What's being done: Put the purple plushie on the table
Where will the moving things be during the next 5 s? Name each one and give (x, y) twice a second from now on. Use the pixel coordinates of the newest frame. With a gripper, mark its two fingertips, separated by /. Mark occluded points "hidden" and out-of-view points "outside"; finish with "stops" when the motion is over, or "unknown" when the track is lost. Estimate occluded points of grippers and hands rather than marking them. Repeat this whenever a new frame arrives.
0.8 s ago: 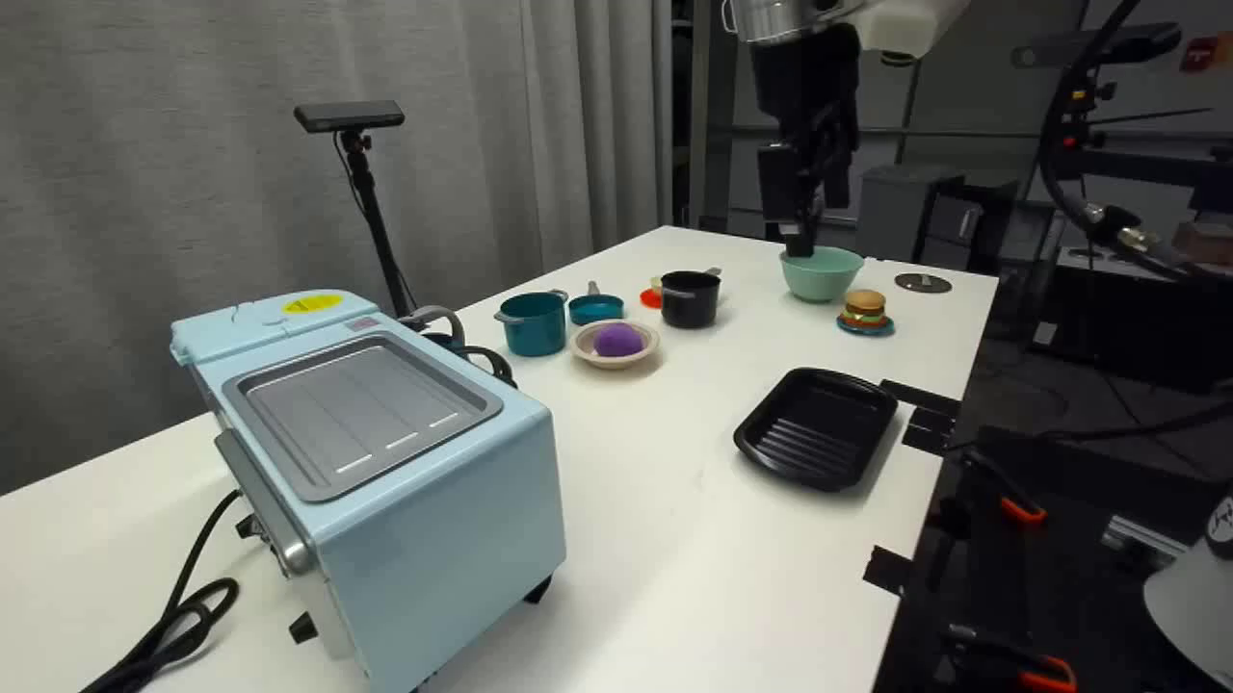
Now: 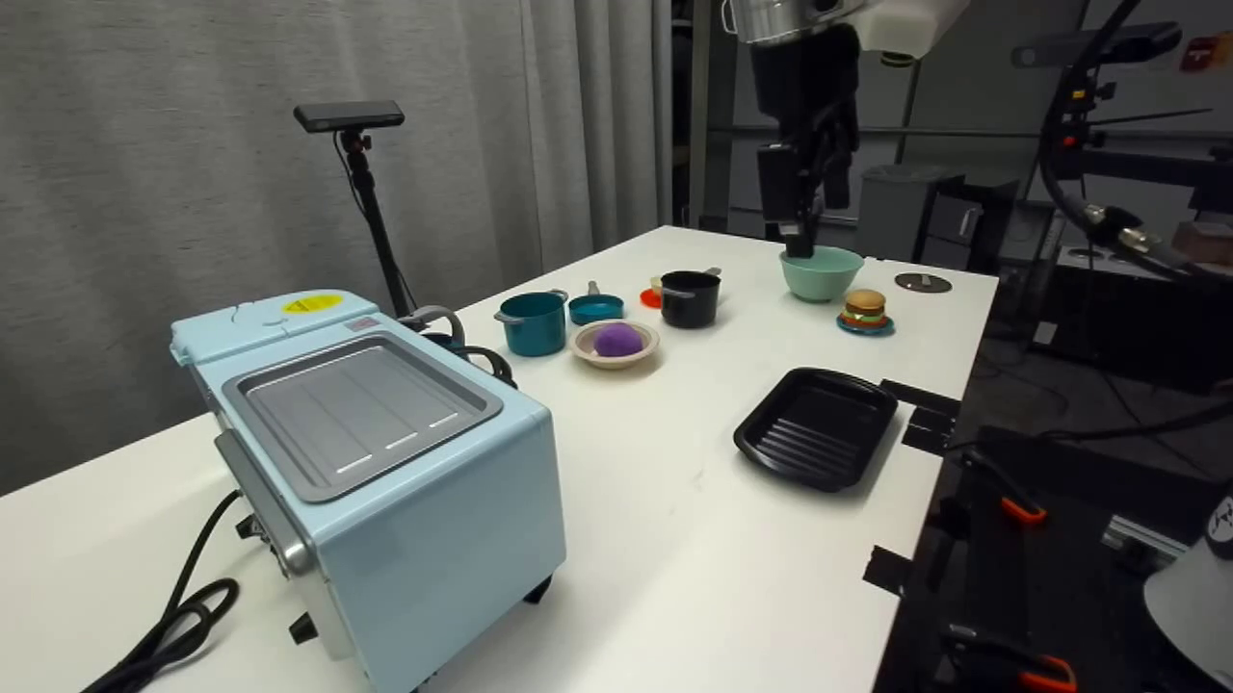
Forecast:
purple plushie: (618, 341) (618, 341) (618, 341) (618, 341) (618, 341) (618, 341) (621, 338) (624, 335) (629, 335) (631, 334) (610, 297)
gripper: (835, 205)/(801, 250) (804, 203)/(764, 241) (717, 224)/(673, 253) (641, 281)/(594, 305) (621, 317)/(575, 341) (627, 331)/(581, 354) (633, 327)/(588, 349) (630, 315)/(585, 335) (647, 313)/(602, 332) (649, 335)/(625, 347) (621, 302)/(610, 307)

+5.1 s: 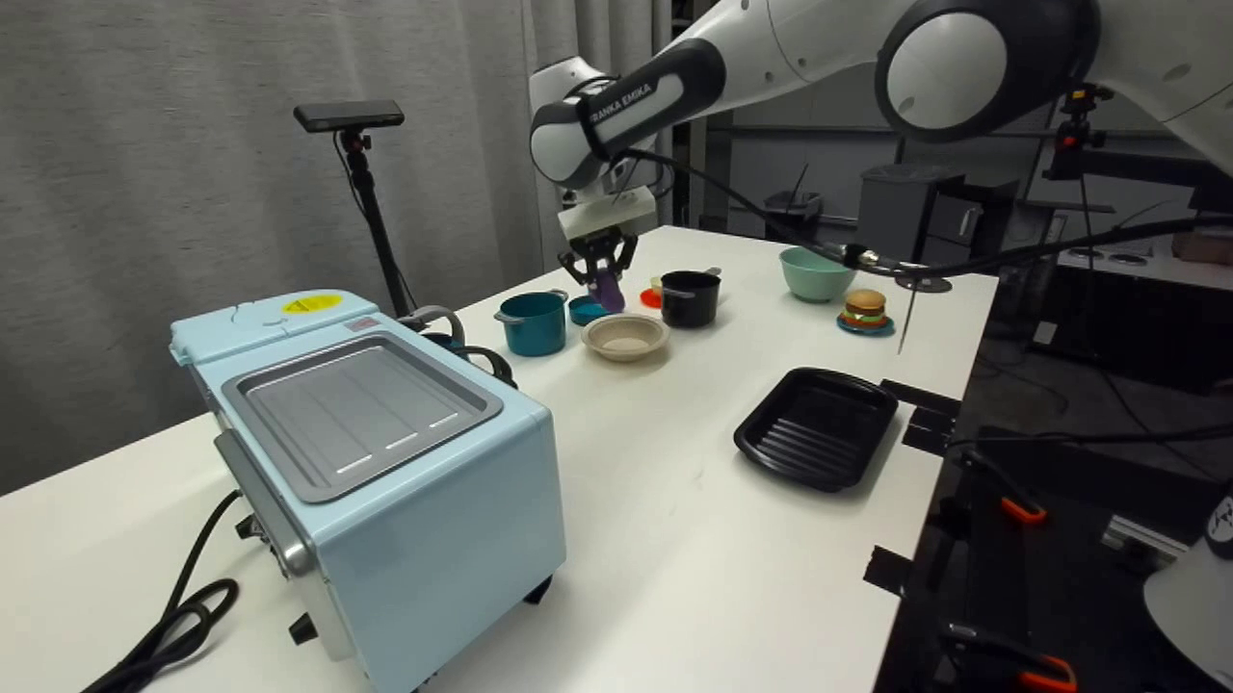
purple plushie: (607, 291) (601, 227) (634, 267) (669, 322) (699, 376) (711, 384) stops
gripper: (617, 292)/(606, 296) (610, 228)/(598, 230) (640, 243)/(627, 245) (679, 329)/(666, 333) (716, 384)/(703, 390) (729, 387)/(708, 398) (741, 362)/(692, 384) (738, 324)/(687, 343) (737, 313)/(685, 330) stops

